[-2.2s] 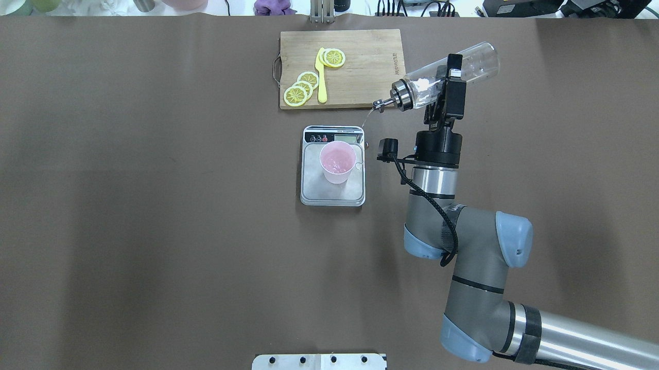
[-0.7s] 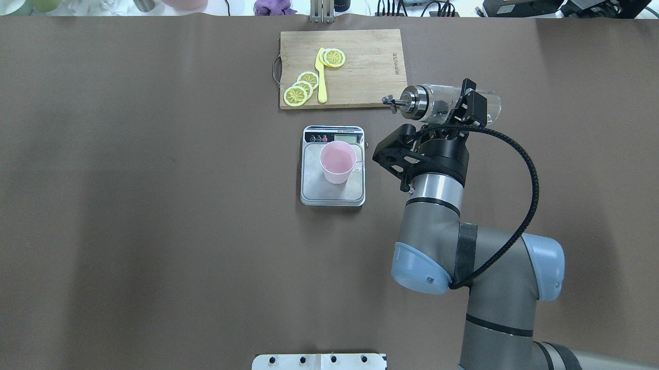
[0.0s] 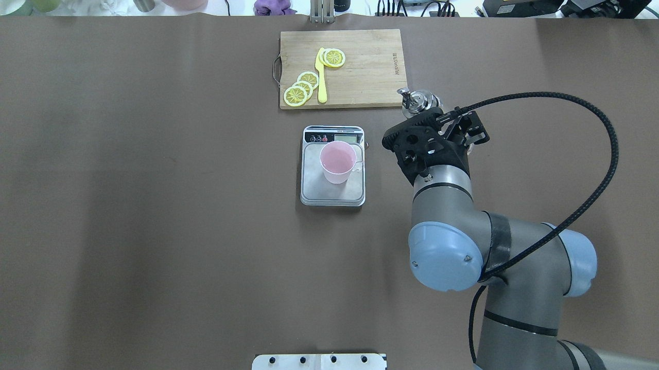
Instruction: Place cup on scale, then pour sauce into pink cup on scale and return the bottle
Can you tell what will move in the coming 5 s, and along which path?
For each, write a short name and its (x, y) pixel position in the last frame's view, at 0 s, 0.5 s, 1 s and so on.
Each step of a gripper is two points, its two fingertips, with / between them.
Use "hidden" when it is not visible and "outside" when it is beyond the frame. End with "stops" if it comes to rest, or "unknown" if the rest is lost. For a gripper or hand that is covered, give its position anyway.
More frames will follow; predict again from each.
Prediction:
clear glass sauce bottle with metal spout: (441, 122) (431, 119) (474, 123) (516, 127) (528, 127) (521, 122) (513, 125) (507, 135) (500, 145) (497, 150) (497, 150)
black robot gripper: (432, 128)/(458, 111) (415, 126)/(443, 119) (459, 130)/(483, 120) (501, 135)/(523, 122) (512, 132)/(535, 123) (504, 124)/(529, 119) (495, 123)/(522, 123) (489, 131)/(516, 133) (482, 139)/(511, 143) (479, 143)/(509, 148) (479, 143)/(509, 148)

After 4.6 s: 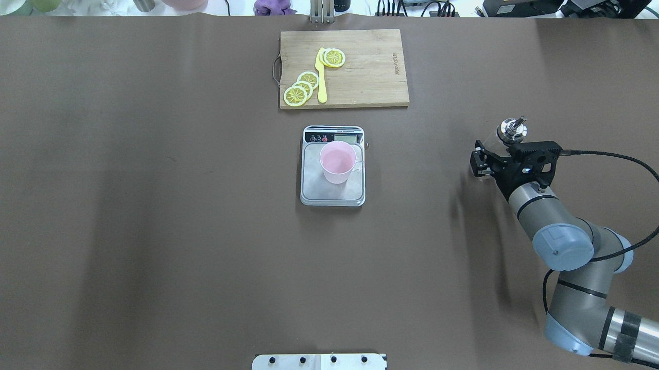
black robot gripper: (479, 143)/(509, 148) (479, 143)/(509, 148) (477, 144)/(512, 148) (476, 146)/(516, 147) (475, 148)/(516, 148) (472, 160)/(515, 158) (481, 188)/(522, 183) (495, 197)/(537, 191) (526, 183)/(568, 175) (584, 151)/(621, 144) (638, 128)/(658, 127)

